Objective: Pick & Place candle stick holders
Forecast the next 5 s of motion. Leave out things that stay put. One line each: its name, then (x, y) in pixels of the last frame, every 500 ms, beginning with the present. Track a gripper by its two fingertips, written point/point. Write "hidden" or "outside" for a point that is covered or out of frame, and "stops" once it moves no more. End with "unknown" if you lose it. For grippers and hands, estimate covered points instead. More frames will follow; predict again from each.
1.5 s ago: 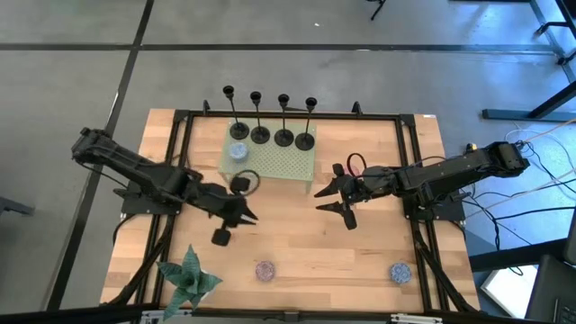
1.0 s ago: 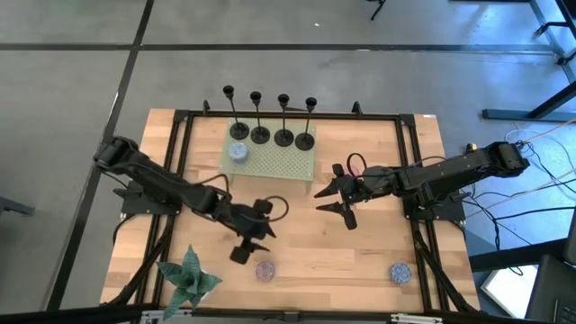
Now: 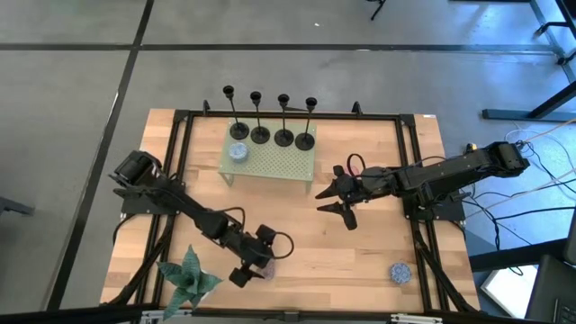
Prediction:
purple patterned candle tin: (265, 271) (265, 271) (265, 270) (266, 269) (269, 267) (271, 238) (269, 187) (261, 164) (259, 153) stops
robot's left gripper: (273, 259)/(263, 277) (272, 262)/(261, 279) (273, 262)/(262, 279) (272, 261)/(262, 278) (273, 261)/(263, 277) (280, 237)/(274, 256) (266, 167)/(274, 185) (257, 148)/(269, 162) (253, 144)/(265, 157) stops

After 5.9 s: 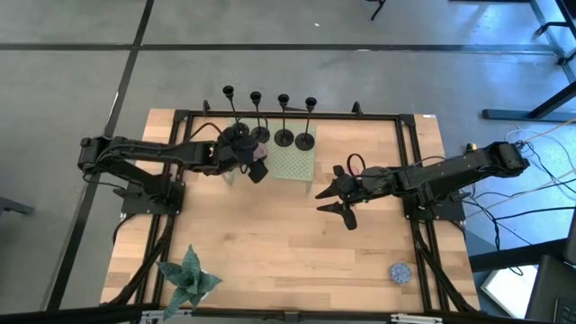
robot's left gripper: (253, 141)/(265, 156) (255, 142)/(266, 157) (253, 146)/(262, 165) (254, 181)/(257, 204) (253, 180)/(256, 203) (253, 180)/(256, 203) (252, 180)/(256, 203) (253, 181)/(256, 203) (253, 182)/(256, 205) (254, 188)/(255, 211) (254, 188)/(255, 211)
robot's right gripper: (317, 209)/(316, 198) (317, 209)/(316, 198) (317, 209)/(315, 199) (319, 210)/(318, 200) (318, 204)/(316, 193) (313, 198)/(312, 190) (315, 194)/(314, 175) (327, 187)/(334, 169) (346, 179)/(355, 162) (343, 173)/(354, 161) (343, 177)/(355, 166)

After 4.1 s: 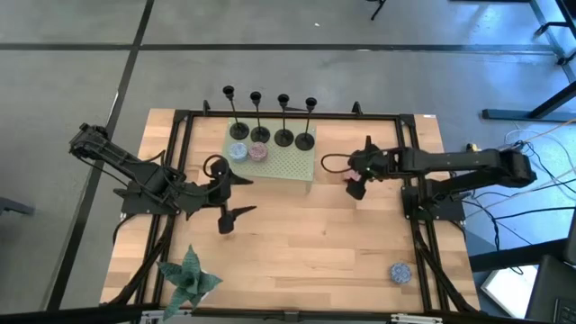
pink patterned candle tin: (351, 174) (351, 174) (351, 174) (354, 176) (347, 181) (347, 182) (344, 181) (339, 181) stops
robot's right gripper: (344, 181)/(352, 165) (344, 173)/(355, 162) (343, 177)/(355, 166) (342, 183)/(352, 171) (342, 187)/(352, 174) (343, 188)/(351, 174) (342, 189)/(348, 177) (339, 191)/(344, 179) (330, 188)/(334, 172) stops

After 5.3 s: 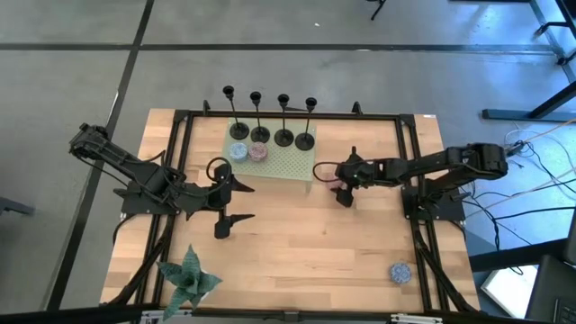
pink patterned candle tin: (335, 182) (335, 182) (332, 186) (319, 188) (288, 175) (281, 164) (280, 157) stops
robot's right gripper: (331, 190)/(337, 174) (332, 190)/(337, 177) (330, 197)/(333, 183) (318, 199)/(319, 183) (283, 184)/(290, 167) (274, 170)/(284, 156) (276, 165)/(286, 150) (275, 166)/(286, 150) (277, 167)/(286, 149) (280, 174)/(289, 155) (281, 174)/(284, 169)

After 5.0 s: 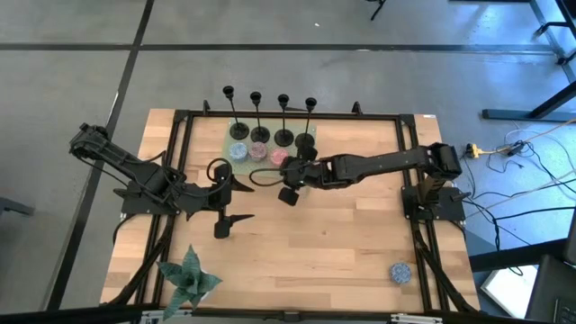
robot's right gripper: (281, 174)/(284, 169) (283, 162)/(283, 161) (290, 182)/(290, 182) (321, 214)/(321, 210) (352, 226)/(357, 213) (384, 260)/(395, 246) (394, 273)/(404, 258) (392, 278)/(402, 264) stops

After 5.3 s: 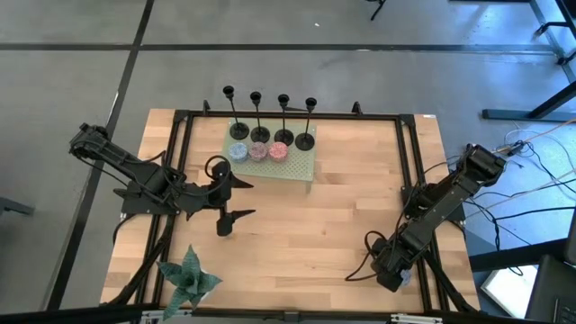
blue patterned candle tin: (400, 276) (399, 280) (396, 287) (397, 289) hidden hidden hidden hidden hidden hidden hidden
robot's right gripper: (395, 281)/(404, 266) (396, 284)/(403, 269) (389, 292)/(396, 277) (403, 296)/(414, 282) (397, 305)/(412, 295) (391, 298)/(407, 289) (385, 290)/(400, 283) (385, 281)/(400, 274) (381, 274)/(396, 266) (379, 266)/(395, 257) (368, 260)/(382, 252)

